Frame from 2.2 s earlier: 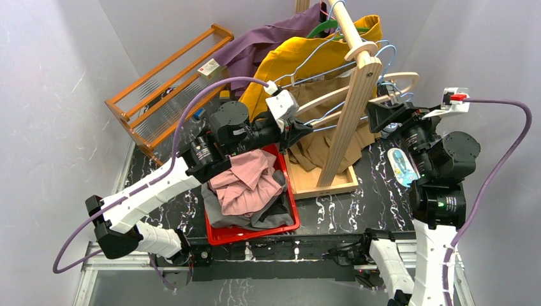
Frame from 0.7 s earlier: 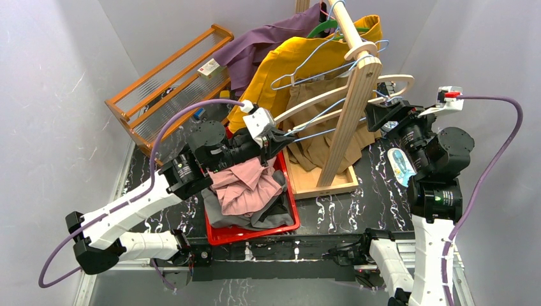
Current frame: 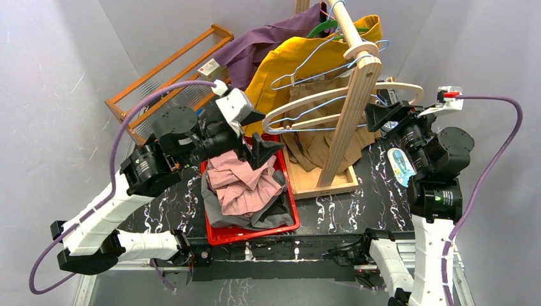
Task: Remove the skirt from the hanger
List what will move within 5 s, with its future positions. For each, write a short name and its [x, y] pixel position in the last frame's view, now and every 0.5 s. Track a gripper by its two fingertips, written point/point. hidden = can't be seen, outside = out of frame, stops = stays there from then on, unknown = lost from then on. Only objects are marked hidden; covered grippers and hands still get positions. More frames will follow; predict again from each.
robot's left gripper: [267, 116]/[284, 142] [262, 75]/[287, 90] [280, 72]/[296, 80] [287, 71]/[302, 80] [299, 74]/[305, 78] [300, 74]/[305, 77] [297, 66]/[303, 69] [299, 75]/[307, 79] [302, 72]/[318, 78] [310, 71]/[315, 73] [311, 60]/[316, 62]
robot's right gripper: [366, 101]/[391, 104] [365, 102]/[391, 104] [361, 119]/[386, 121] [352, 134]/[374, 138] [349, 138]/[371, 142] [354, 130]/[378, 133] [358, 125]/[383, 128] stops

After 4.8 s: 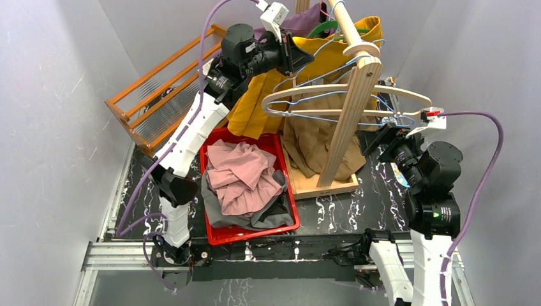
brown pleated skirt: [326, 127] [326, 127] [326, 127] [327, 126] [328, 126] [329, 126] [333, 135] [333, 142] [332, 149] [332, 153] [331, 154]
blue wire hanger: [330, 59] [330, 59] [331, 59] [333, 57] [336, 55] [342, 52] [359, 62] [345, 92] [334, 115] [329, 132] [328, 147]
robot's left gripper: [314, 57]/[314, 57] [307, 54]/[318, 61] [317, 63]/[323, 66] [327, 64]/[327, 64] [328, 61]/[328, 61] [335, 58]/[335, 58] [353, 81]/[353, 81] [332, 110]/[332, 110] [318, 122]/[318, 122] [314, 141]/[314, 141] [323, 158]/[323, 158]
robot's right gripper: [358, 129]/[383, 132] [358, 129]/[384, 131] [358, 129]/[383, 132] [359, 129]/[384, 132] [359, 129]/[384, 132] [357, 129]/[382, 132] [357, 129]/[382, 132] [357, 134]/[381, 137] [352, 148]/[371, 156] [348, 138]/[363, 149] [346, 124]/[361, 130]

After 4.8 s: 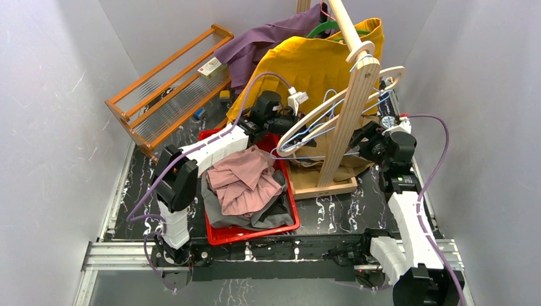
blue wire hanger: [328, 139] [328, 152] [329, 154] [329, 154] [328, 155] [330, 156] [331, 154] stops
light wooden hanger: [341, 104] [337, 103] [338, 103] [336, 104] [336, 103] [339, 103] [337, 103] [339, 103] [337, 101] [335, 98] [331, 92]
robot's left gripper: [317, 145]/[317, 145] [324, 160]/[324, 160] [324, 159]/[324, 159] [325, 163]/[325, 163] [324, 161]/[325, 162] [286, 142]/[303, 153] [290, 159]/[299, 162] [295, 158]/[302, 160] [296, 150]/[307, 153] [302, 147]/[305, 148] [302, 147]/[302, 147]
robot's right gripper: [345, 132]/[360, 141] [346, 121]/[361, 126] [346, 124]/[362, 128] [337, 127]/[345, 129] [338, 123]/[339, 123] [346, 121]/[346, 121] [346, 118]/[347, 118] [347, 118]/[347, 118] [347, 117]/[348, 118] [348, 117]/[349, 117] [354, 117]/[355, 117]

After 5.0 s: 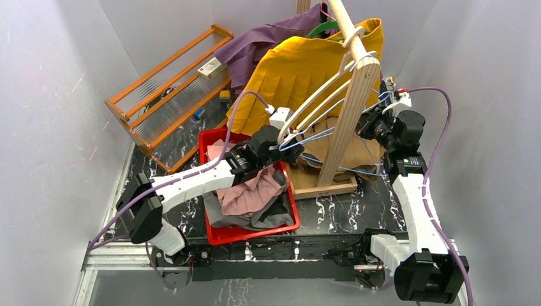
blue wire hanger: [331, 152] [335, 153] [334, 153] [332, 154] [330, 154] [327, 145] [323, 135] [324, 134] [325, 131] [324, 127] [324, 122]
blue wire hanger: [338, 112] [338, 112] [337, 109] [336, 107] [335, 105] [337, 103] [341, 101] [353, 99] [356, 99] [356, 97] [357, 93]
light wooden hanger: [330, 92] [332, 95] [335, 92] [338, 89] [340, 87] [341, 86] [342, 85] [337, 86] [338, 86] stops
robot's left gripper: [303, 148]/[303, 148] [297, 144]/[297, 144] [304, 149]/[304, 149] [279, 140]/[279, 140] [284, 150]/[284, 150] [296, 157]/[296, 157] [298, 159]/[298, 159] [293, 159]/[293, 159] [273, 156]/[286, 157] [291, 156]/[302, 162] [302, 158]/[311, 167]
robot's right gripper: [349, 117]/[350, 117] [360, 123]/[361, 124] [351, 123]/[352, 123] [360, 120]/[361, 121] [352, 125]/[352, 125] [355, 117]/[355, 118] [357, 106]/[357, 107] [362, 103]/[363, 103] [365, 102]/[365, 102] [365, 100]/[365, 100] [364, 96]/[364, 96]

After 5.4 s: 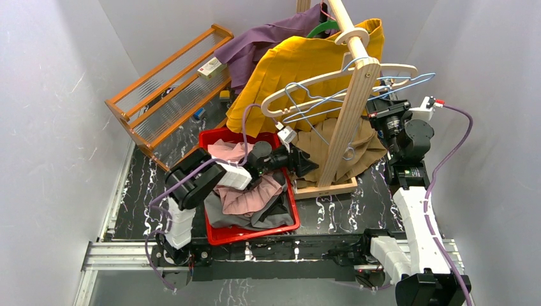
blue wire hanger: [324, 118] [323, 116] [322, 113] [323, 113] [328, 122] [332, 139] [331, 152] [328, 157] [326, 159] stops
blue wire hanger: [358, 90] [358, 90] [359, 84] [361, 83] [363, 91] [345, 107] [333, 112] stops
robot's left gripper: [311, 156]/[319, 165] [325, 152]/[332, 164] [331, 156]/[332, 157] [331, 157]/[331, 157] [328, 160]/[328, 160] [317, 156]/[323, 163] [304, 158]/[315, 167] [279, 159]/[292, 170] [287, 152]/[299, 162] [304, 159]/[309, 163] [309, 160]/[309, 160]
robot's right gripper: [364, 94]/[364, 94] [363, 92]/[363, 93] [362, 91]/[362, 92] [360, 86]/[360, 87] [362, 83]/[362, 83] [370, 101]/[370, 102] [366, 117]/[367, 118] [349, 123]/[349, 124] [331, 129]/[332, 129] [327, 130]/[327, 130] [330, 129]/[332, 129]

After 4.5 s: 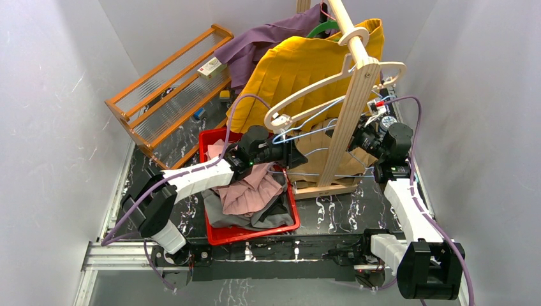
blue wire hanger: [324, 161] [323, 161] [323, 161] [320, 158] [315, 151] [314, 146] [313, 142] [313, 142] [311, 143] [308, 144] [305, 146]
robot's left gripper: [305, 158]/[307, 160] [307, 157]/[307, 157] [308, 157]/[308, 157] [301, 152]/[301, 152] [299, 146]/[299, 146] [299, 140]/[299, 140] [299, 138]/[299, 138] [298, 138]/[298, 138] [295, 141]/[295, 141] [287, 143]/[287, 143] [282, 143]/[282, 143]
robot's right gripper: [327, 130]/[327, 130] [336, 133]/[338, 134] [341, 138]/[343, 139] [331, 136]/[349, 138] [361, 140]/[379, 148] [357, 149]/[365, 152] [355, 146]/[359, 147] [352, 147]/[355, 148] [360, 145]/[360, 145] [364, 146]/[364, 146] [363, 145]/[368, 147]

